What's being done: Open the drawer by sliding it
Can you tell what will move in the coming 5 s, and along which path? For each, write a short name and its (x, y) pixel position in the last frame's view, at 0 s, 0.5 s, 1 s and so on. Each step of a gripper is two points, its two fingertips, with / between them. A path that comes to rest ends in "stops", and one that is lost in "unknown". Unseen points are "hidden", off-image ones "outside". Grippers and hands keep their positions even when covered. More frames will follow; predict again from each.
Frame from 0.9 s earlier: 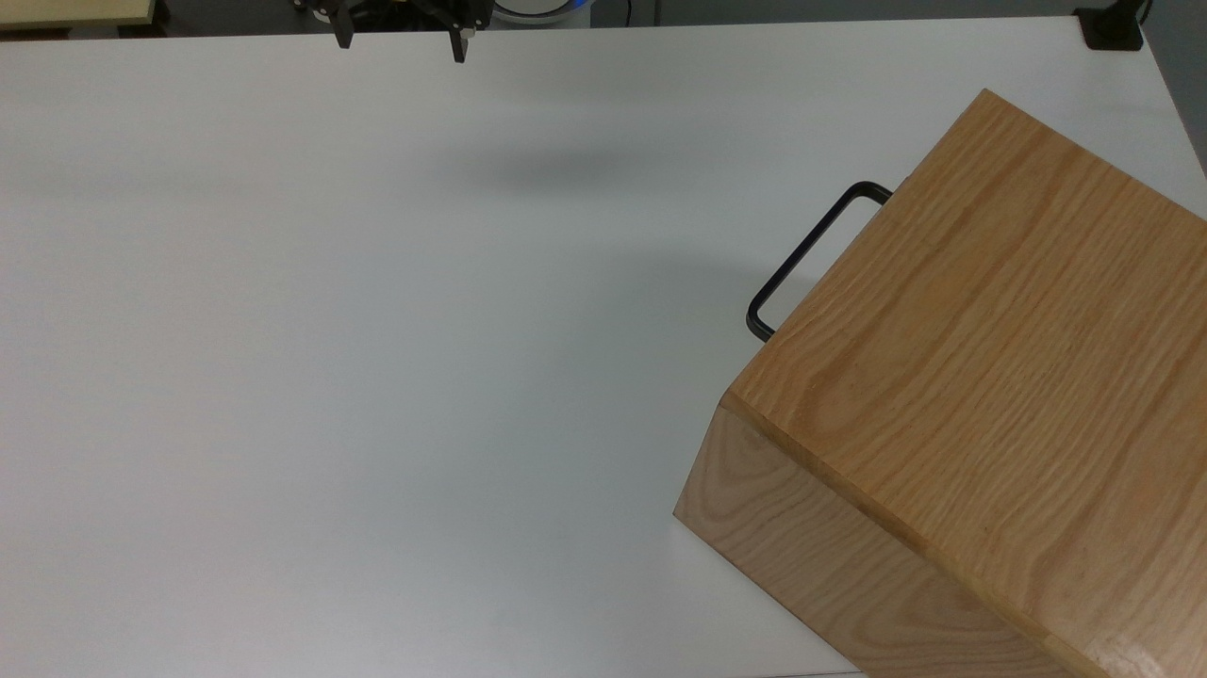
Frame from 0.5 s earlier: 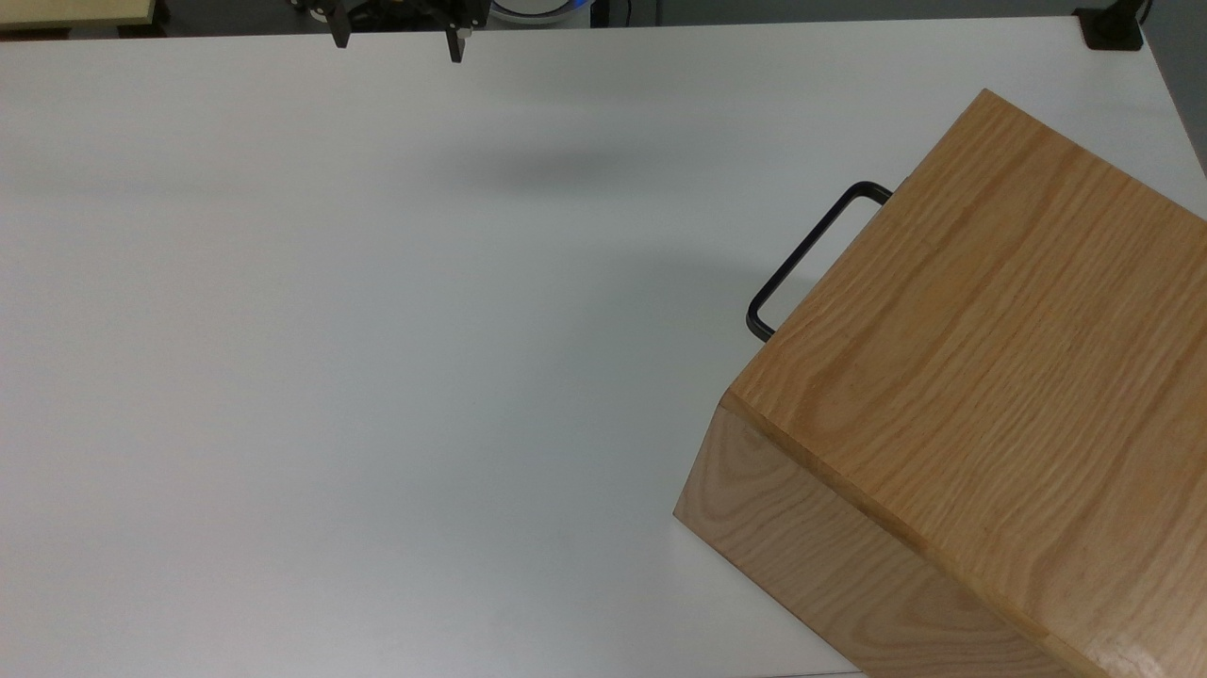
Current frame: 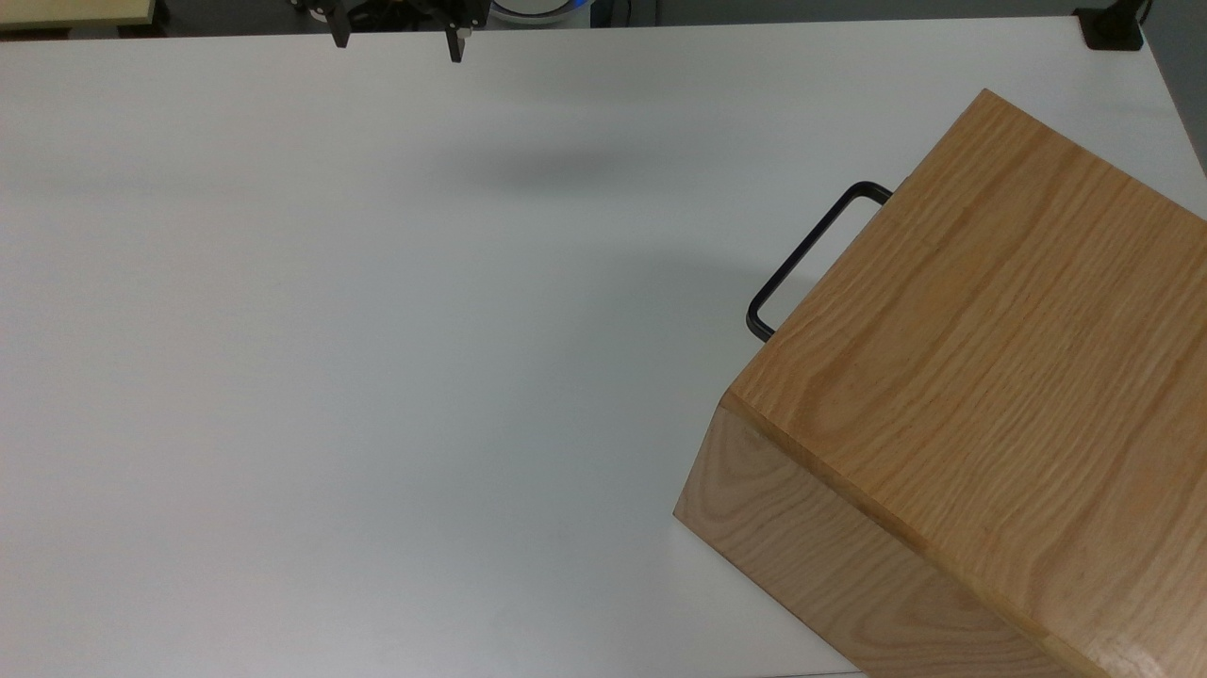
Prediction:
wooden drawer with black handle: (973, 382) (973, 382) (973, 382) (973, 382) (973, 382) (973, 382) (973, 382) (966, 377) (914, 342) (839, 289) (792, 256)
gripper: (352, 48)/(455, 62) (354, 49)/(458, 62) (362, 75)/(465, 88) (464, 90)/(565, 107) (626, 165)/(717, 195) (722, 239)/(808, 263) (757, 269)/(818, 286) (798, 276)/(811, 279) (743, 242)/(755, 245) (650, 179)/(661, 182) (618, 167)/(649, 175)

